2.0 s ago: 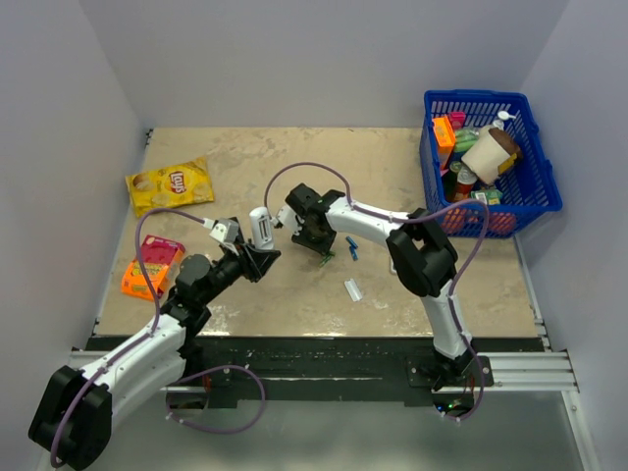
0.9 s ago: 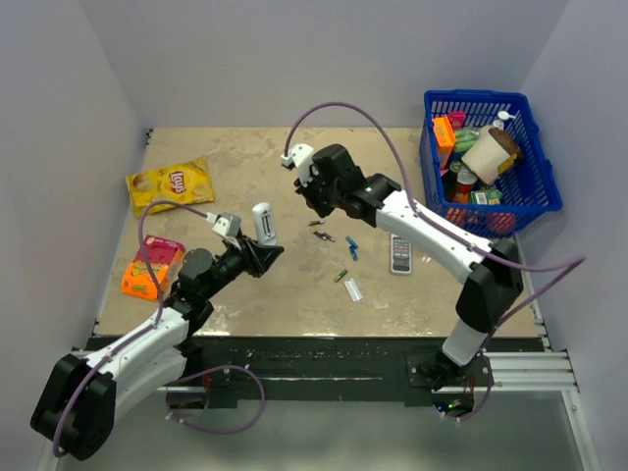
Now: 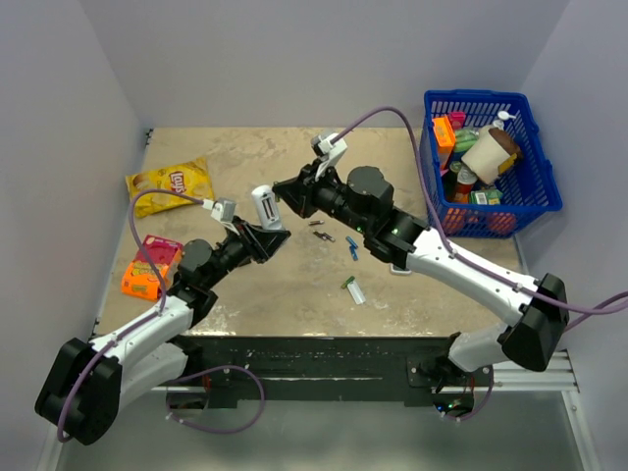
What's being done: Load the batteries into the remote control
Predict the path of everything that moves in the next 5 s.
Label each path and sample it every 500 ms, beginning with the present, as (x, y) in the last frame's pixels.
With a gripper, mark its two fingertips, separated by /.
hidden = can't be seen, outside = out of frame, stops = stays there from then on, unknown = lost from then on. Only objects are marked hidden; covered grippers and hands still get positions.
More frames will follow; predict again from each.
green battery: (276, 195) (267, 203) (266, 206) (266, 206) (266, 207) (265, 207) (265, 207) (264, 206) (264, 206) (264, 205) (266, 201)
robot's right gripper: (275, 186)/(277, 185) (267, 194)/(269, 193) (265, 200)/(267, 199) (265, 195)/(267, 194) (265, 201)/(267, 200) (265, 201)/(268, 199) (265, 200)/(267, 199) (263, 204)/(268, 200) (260, 206)/(269, 200) (258, 210)/(278, 197) (275, 197)/(301, 175)

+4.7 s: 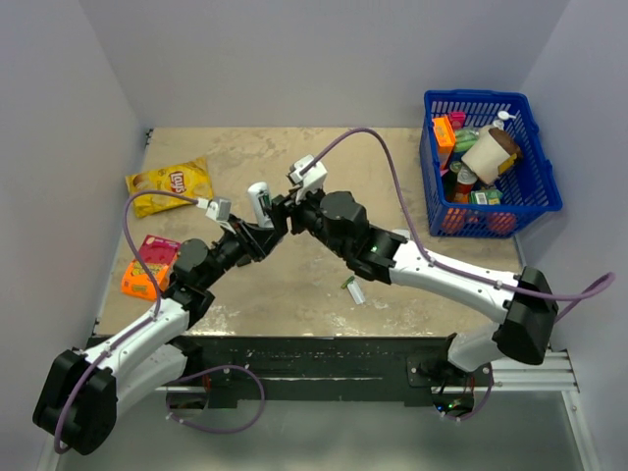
green battery: (264, 204) (269, 197) (273, 201) stops
robot's right gripper: (266, 206)/(289, 190) (286, 194)/(308, 160) (277, 210)/(281, 180) (273, 201)/(274, 189) (270, 200)/(271, 191) (270, 199)/(270, 192) (269, 201)/(270, 193) (270, 202)/(270, 194) (269, 205)/(269, 195) (270, 206)/(270, 193) (270, 211)/(270, 189)

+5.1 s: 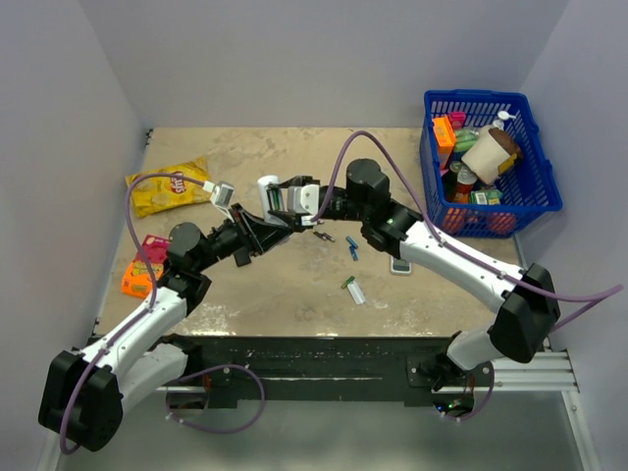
robot's left gripper: (289, 226)/(292, 228) (286, 225)/(290, 227) (285, 226)/(289, 228) (284, 225)/(288, 227) (283, 223)/(287, 226) (278, 221)/(283, 224) (281, 218)/(285, 222) (285, 218)/(289, 223) stops
robot's right gripper: (269, 211)/(270, 188) (269, 212)/(270, 188) (270, 214)/(271, 189) (269, 213)/(271, 187) (268, 215)/(270, 187) (273, 215)/(274, 187) (279, 196)/(285, 165) (281, 189)/(280, 167) (279, 183)/(278, 166) (273, 181)/(274, 168) (272, 185)/(274, 174)

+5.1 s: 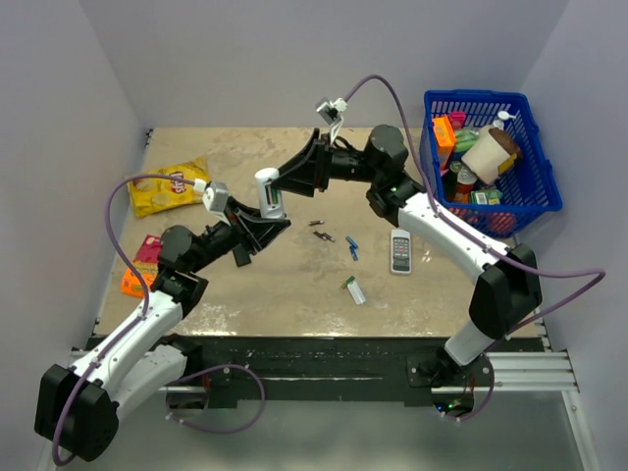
white remote control: (270, 193) (271, 194) (266, 192) (264, 192) (265, 193) (265, 193) (265, 193) (266, 194) (267, 193) (266, 191) (257, 184)
green battery: (273, 192) (273, 193) (269, 191) (268, 191) (269, 192) (269, 192) (269, 192) (270, 193) (271, 192) (270, 190) (260, 182)
robot's left gripper: (286, 215)/(289, 220) (284, 215)/(288, 220) (281, 209)/(286, 214) (281, 212)/(285, 217) (281, 212)/(285, 217) (281, 213)/(285, 218) (281, 213)/(286, 218) (282, 214)/(286, 218) (283, 213)/(287, 217) (281, 211)/(286, 215) (272, 203)/(278, 206)
robot's right gripper: (271, 184)/(273, 175) (272, 190)/(274, 185) (271, 199)/(276, 193) (268, 189)/(274, 179) (268, 177)/(273, 170) (268, 179)/(273, 173) (268, 182)/(272, 177) (268, 184)/(271, 181) (268, 185)/(271, 182) (270, 195)/(274, 192) (273, 201)/(288, 189)

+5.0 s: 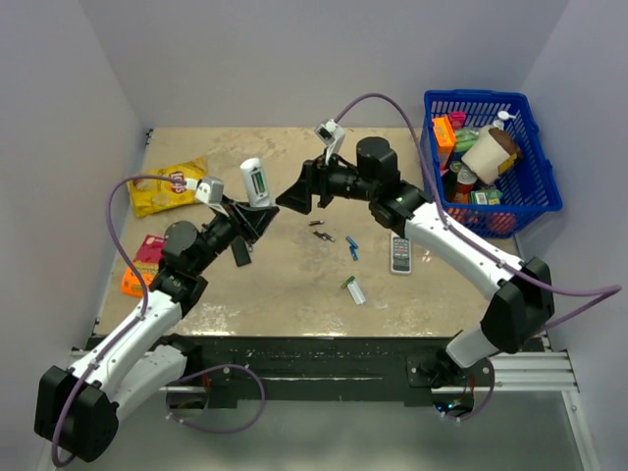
white remote control: (256, 184) (257, 205) (260, 220) (255, 218) (249, 217) stops
green battery: (259, 182) (261, 203) (264, 218) (259, 216) (253, 215) stops
robot's left gripper: (271, 204)/(277, 206) (269, 225)/(275, 227) (270, 239)/(275, 241) (270, 239)/(275, 242) (258, 236)/(264, 238) stops
robot's right gripper: (277, 199)/(293, 187) (324, 220)/(352, 210) (345, 275)/(366, 263) (345, 278)/(355, 257) (344, 280)/(347, 266) (346, 287)/(347, 275) (343, 282)/(344, 277) (316, 262)/(317, 261) (313, 264)/(317, 256) (319, 269)/(322, 262) (321, 269)/(323, 265)

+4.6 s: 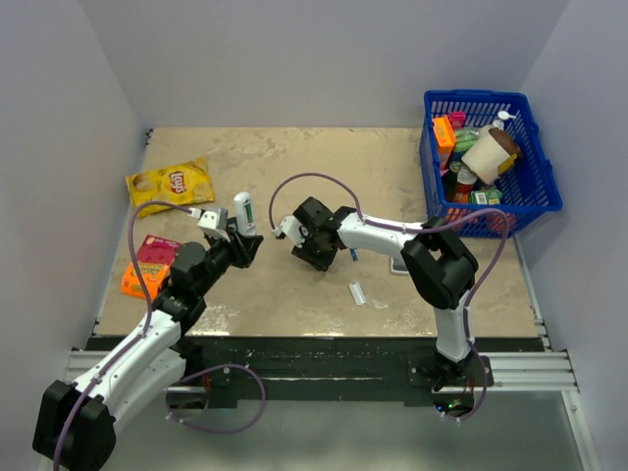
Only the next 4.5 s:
white remote control: (245, 215) (246, 214) (246, 212) (250, 214) (254, 216) (258, 218) (261, 219) stops
green battery: (249, 213) (250, 211) (250, 209) (254, 211) (258, 214) (261, 215) (264, 216) stops
green battery: hidden hidden (287, 223) (272, 221) (261, 221) stops
robot's left gripper: (254, 234)/(261, 235) (255, 234)/(261, 235) (257, 230)/(263, 232) (263, 231)/(269, 233) (268, 234)/(273, 236) (273, 238)/(278, 240) (279, 239)/(284, 241) stops
robot's right gripper: (319, 269)/(322, 262) (322, 269)/(323, 267) (300, 241)/(301, 239) (270, 214)/(271, 212) (266, 228)/(268, 227) (264, 230)/(266, 229) (264, 226)/(266, 225) (263, 225)/(267, 223) (262, 224)/(265, 223) (268, 222)/(270, 221)

